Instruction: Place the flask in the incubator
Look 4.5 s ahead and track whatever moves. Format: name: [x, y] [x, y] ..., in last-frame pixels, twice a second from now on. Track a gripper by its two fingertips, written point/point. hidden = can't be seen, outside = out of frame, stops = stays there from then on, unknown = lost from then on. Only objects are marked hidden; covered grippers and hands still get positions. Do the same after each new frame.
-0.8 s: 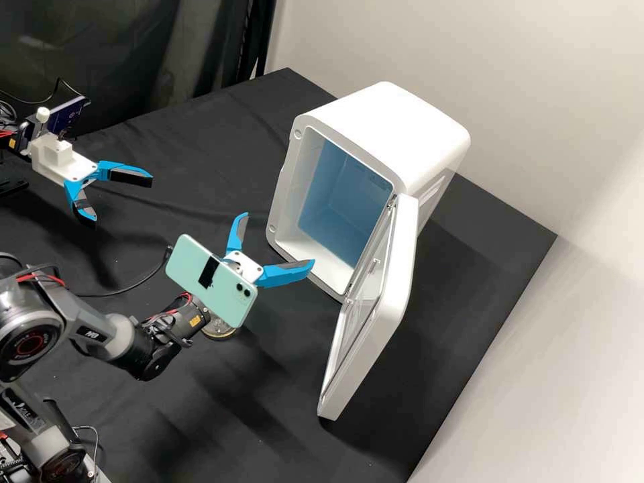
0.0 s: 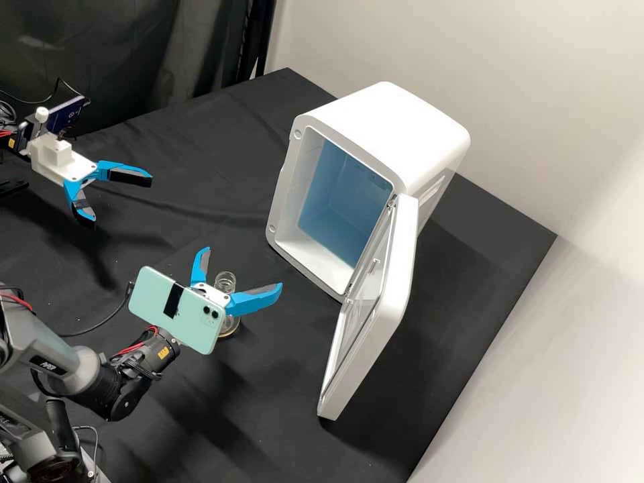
robot's left gripper: [89, 216]/[145, 177] [81, 217]/[140, 178] [78, 217]/[138, 179] stops
robot's right gripper: [242, 291] [220, 330] [222, 344] [225, 341] [223, 335] [221, 336] [231, 321] [221, 334] [235, 331] [240, 324]

